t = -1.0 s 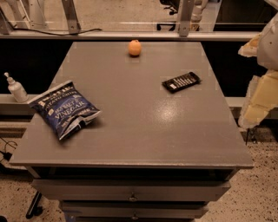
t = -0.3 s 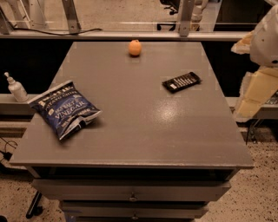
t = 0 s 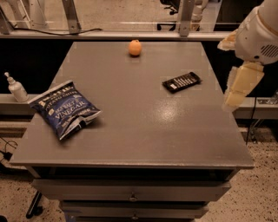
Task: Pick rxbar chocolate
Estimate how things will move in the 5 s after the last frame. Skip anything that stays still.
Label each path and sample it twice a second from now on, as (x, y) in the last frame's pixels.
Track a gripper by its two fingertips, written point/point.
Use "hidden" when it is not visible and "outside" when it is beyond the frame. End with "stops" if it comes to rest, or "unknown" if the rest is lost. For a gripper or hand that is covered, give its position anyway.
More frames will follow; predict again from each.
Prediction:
robot gripper: (228, 109)/(219, 47) (215, 97)/(211, 46) (205, 90)/(206, 48) (197, 90)/(203, 53) (192, 90)/(200, 57) (189, 91)/(198, 61) (185, 91)/(195, 65) (185, 85)/(190, 70) (185, 79)/(188, 72) (187, 69)/(185, 66) (186, 65)/(184, 62)

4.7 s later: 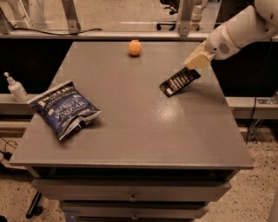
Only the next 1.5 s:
black rxbar chocolate bar: (180, 82) (181, 82) (180, 77) (179, 72)
robot gripper: (187, 67)/(185, 64) (186, 64)/(184, 60) (183, 58)/(181, 54) (181, 53)/(179, 49)

